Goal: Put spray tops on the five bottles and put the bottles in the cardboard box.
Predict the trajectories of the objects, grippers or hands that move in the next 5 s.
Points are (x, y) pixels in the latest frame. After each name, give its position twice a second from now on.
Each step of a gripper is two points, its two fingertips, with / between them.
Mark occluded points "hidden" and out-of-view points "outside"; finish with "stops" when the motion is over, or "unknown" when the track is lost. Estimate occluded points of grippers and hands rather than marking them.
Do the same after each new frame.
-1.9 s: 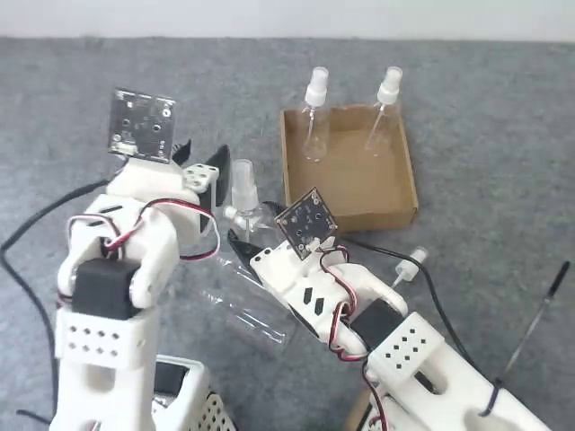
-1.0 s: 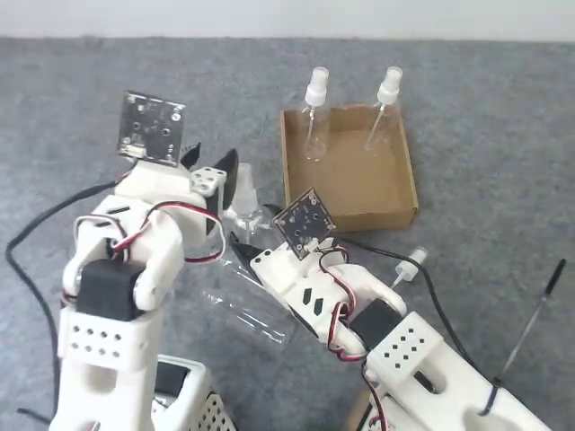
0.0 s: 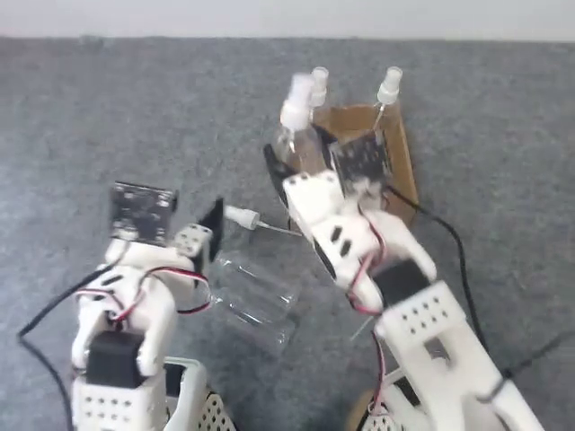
clear bottle with white spray top: (299, 135) (237, 134) (258, 175) (328, 133) (322, 145) (319, 153) (319, 156) stops
left gripper: (180, 198)/(221, 197) (207, 199)/(261, 225) (211, 199)/(264, 227) (179, 199)/(214, 198) (167, 197)/(184, 195) (160, 195)/(166, 193) stops
right gripper: (267, 145)/(312, 125) (215, 154)/(256, 132) (230, 174)/(271, 159) (300, 123)/(341, 115) (300, 136)/(337, 131) (299, 146)/(334, 142) (300, 151)/(335, 146) (300, 156)/(335, 150) stops

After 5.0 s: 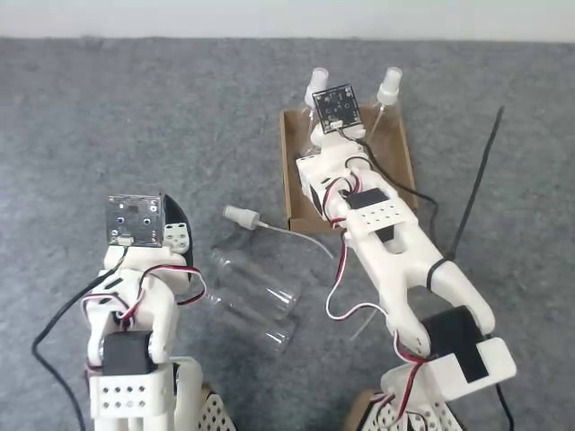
clear plastic bottle: (258, 281) (258, 281) (258, 281) (258, 281) (258, 281) (258, 281) (258, 281) hidden hidden hidden (287, 218)
clear plastic bottle: (251, 319) (251, 319) (251, 319) (251, 319) (251, 319) (251, 319) (251, 319) (247, 324) (243, 330) (248, 324) (253, 318)
left gripper: (160, 195)/(166, 193) (160, 195)/(166, 193) (160, 195)/(166, 193) (160, 195)/(166, 194) (161, 196)/(167, 195) (159, 196)/(166, 195) (138, 190)/(148, 189) (102, 191)/(113, 189) (63, 193)/(74, 191) (71, 193)/(83, 191) (79, 193)/(92, 191)
right gripper: (300, 156)/(337, 150) (299, 155)/(346, 147) (299, 154)/(357, 142) (298, 150)/(365, 134) (298, 139)/(365, 126) (305, 132)/(373, 118) (274, 189)/(323, 171) (252, 245)/(287, 220) (235, 298)/(258, 266) (251, 267)/(271, 235) (266, 236)/(285, 204)

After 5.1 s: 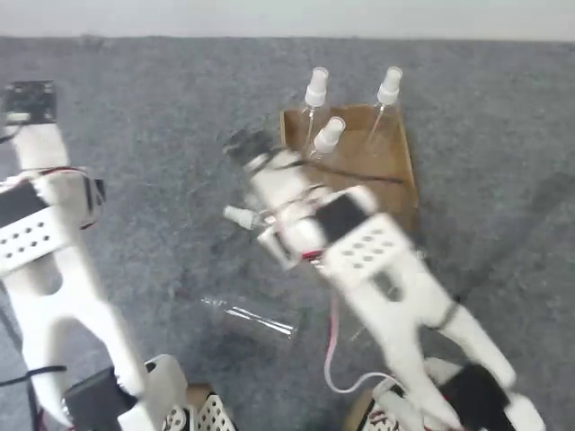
clear plastic bottle: (287, 218) (456, 205) (533, 203) (549, 208) (553, 209) (552, 209) (551, 209) hidden hidden hidden hidden
white spray top with tube: (272, 228) (272, 228) (268, 234) (260, 245) (237, 243) (235, 239) (235, 239) (233, 239) (223, 240) (199, 171) (191, 185)
left gripper: (81, 193)/(93, 191) (174, 204)/(199, 205) (216, 212)/(245, 211) (223, 219)/(252, 211) (222, 200)/(248, 199) (213, 163)/(241, 163) (213, 172)/(242, 175) (220, 190)/(246, 193) (228, 199)/(243, 203) (197, 128)/(212, 131) (185, 134)/(200, 136)
right gripper: (269, 230)/(287, 198) (438, 218)/(456, 185) (515, 215)/(532, 183) (529, 218)/(547, 188) (532, 219)/(550, 189) (531, 219)/(550, 189) (525, 221)/(547, 193) (510, 226)/(539, 205) (509, 227)/(538, 207) (508, 229)/(539, 209) (505, 229)/(537, 211)

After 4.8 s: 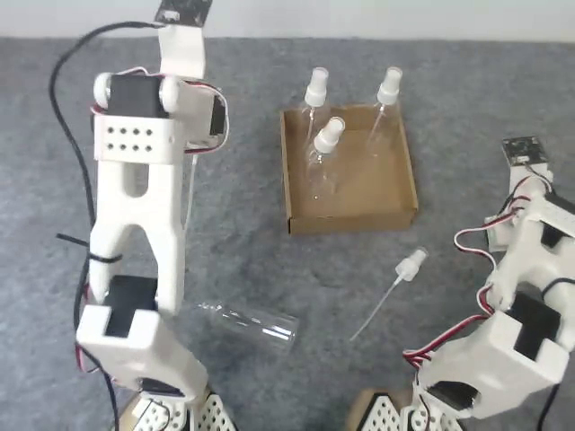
clear plastic bottle: hidden hidden (530, 233) (532, 230) (539, 203) hidden hidden (388, 234) stops
white spray top with tube: (193, 172) (189, 203) (184, 234) (182, 247) (181, 245) (193, 214) (213, 225) (213, 225) (213, 225) (206, 231) (191, 178)
left gripper: (188, 121)/(203, 124) (181, 152)/(196, 155) (174, 183)/(190, 185) (172, 196)/(187, 198) (171, 194)/(186, 196) (162, 164)/(173, 163) (115, 149)/(124, 146) (157, 187)/(181, 179) (174, 196)/(198, 186) (181, 193)/(198, 187) (167, 124)/(183, 119)
right gripper: (505, 228)/(536, 209) (504, 230)/(538, 213) (503, 232)/(540, 217) (505, 224)/(543, 213) (508, 199)/(549, 186) (402, 226)/(437, 202) (341, 235)/(375, 209) (362, 244)/(397, 218) stops

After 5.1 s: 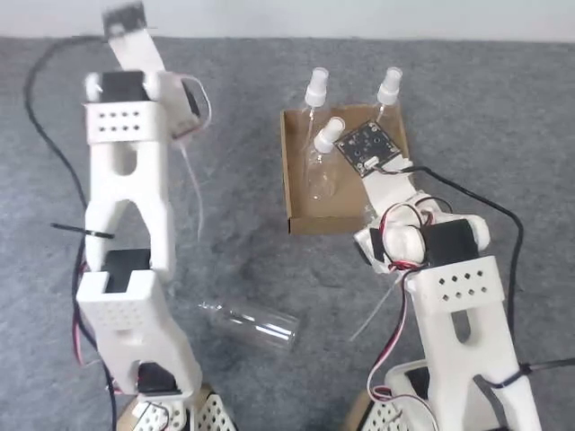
clear plastic bottle: (387, 236) (357, 238) (304, 247) (270, 257) (242, 265) (242, 264) (242, 264) (242, 264) (247, 259) (264, 245) (263, 246)
white spray top with tube: (188, 164) (175, 159) (170, 171) (138, 168) (124, 165) (173, 161) (190, 166) (197, 163) (201, 167) (222, 193) (248, 212)
left gripper: (164, 108)/(180, 102) (146, 79)/(163, 74) (133, 110)/(163, 101) (82, 101)/(117, 88) (57, 95)/(95, 78) (124, 99)/(155, 84) (146, 105)/(176, 91) (155, 102)/(185, 90) (158, 104)/(188, 92) (189, 134)/(217, 127) (228, 163)/(256, 163)
right gripper: (360, 246)/(395, 220) (331, 248)/(365, 220) (283, 246)/(313, 216) (246, 258)/(271, 224) (216, 267)/(238, 231) (214, 266)/(237, 230) (213, 265)/(237, 230) (213, 265)/(237, 230) (217, 259)/(243, 226) (231, 241)/(261, 213) (231, 244)/(260, 214)

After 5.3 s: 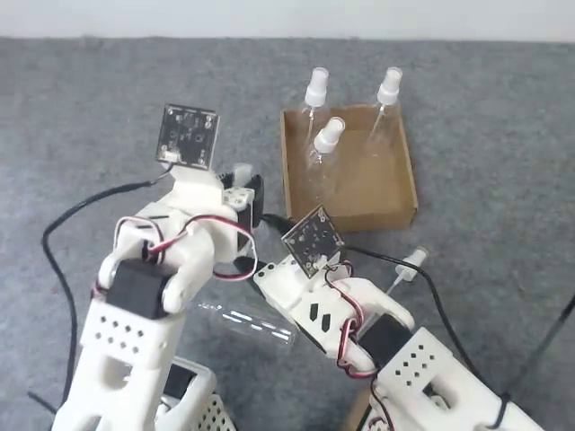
clear plastic bottle: (262, 247) (263, 248) (263, 248) (267, 243) (268, 240) (270, 234) (272, 230) (272, 230) (273, 235) (279, 240) (297, 221)
white spray top with tube: (249, 220) (249, 226) (250, 228) (252, 224) (252, 222) (257, 214) (260, 207) (260, 208) (261, 214) (269, 219) (283, 197)
left gripper: (232, 174)/(259, 174) (231, 182)/(259, 183) (230, 186)/(259, 187) (229, 182)/(257, 182) (229, 179)/(258, 181) (201, 156)/(240, 159) (181, 135)/(226, 138) (180, 135)/(225, 138) (180, 145)/(224, 148) (181, 149)/(225, 152) (183, 154)/(226, 159)
right gripper: (230, 245)/(259, 215) (231, 247)/(260, 218) (232, 247)/(260, 219) (234, 241)/(262, 212) (234, 238)/(263, 209) (239, 228)/(269, 202) (241, 221)/(273, 197) (241, 222)/(273, 197) (244, 227)/(276, 203) (252, 231)/(284, 208) (261, 207)/(299, 181)

